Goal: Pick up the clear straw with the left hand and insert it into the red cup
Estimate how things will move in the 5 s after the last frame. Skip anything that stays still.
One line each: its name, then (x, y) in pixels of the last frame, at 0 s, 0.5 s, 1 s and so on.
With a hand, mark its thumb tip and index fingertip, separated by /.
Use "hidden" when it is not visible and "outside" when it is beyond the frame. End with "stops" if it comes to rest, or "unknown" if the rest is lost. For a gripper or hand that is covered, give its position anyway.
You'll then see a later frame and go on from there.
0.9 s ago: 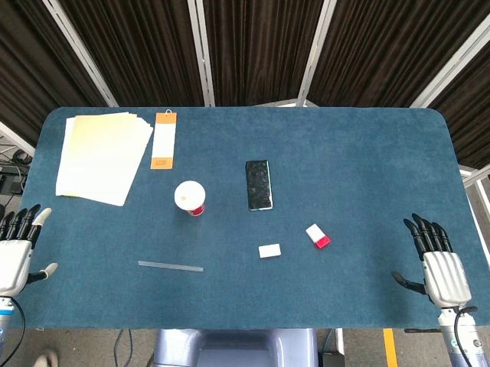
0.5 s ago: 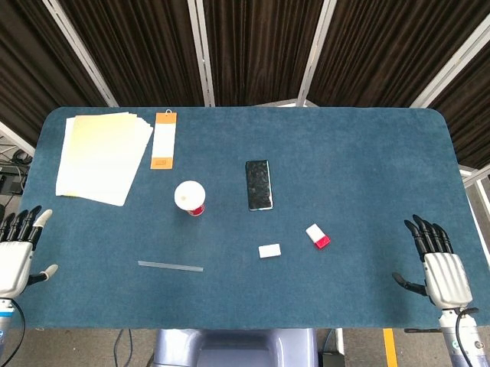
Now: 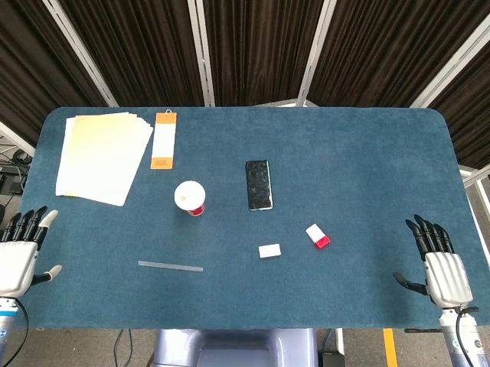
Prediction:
clear straw: (171, 266) (171, 266) (171, 266) (171, 266) (171, 266) (174, 265) (176, 265) (171, 253) (171, 219) (177, 184) (191, 181)
left robot hand: (60, 267)/(57, 212) (73, 267)/(74, 213) (109, 276)/(111, 255) (132, 273)/(135, 263) (154, 271)/(157, 262) (172, 268)/(175, 259) (177, 268)/(180, 262) (174, 256)/(175, 252) (177, 221)/(176, 215) (181, 186)/(178, 179) (193, 184)/(191, 177)

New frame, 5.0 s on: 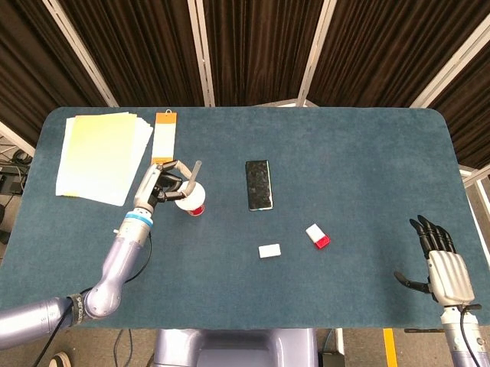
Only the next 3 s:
clear straw: (191, 181) (193, 184) (192, 185) (190, 185) (188, 186) (189, 194) (190, 198)
left robot hand: (193, 184)/(191, 177) (196, 186)/(193, 179) (194, 187)/(192, 180) (192, 187)/(190, 181) (190, 188)/(187, 182) (189, 193)/(186, 182) (185, 196)/(181, 180)

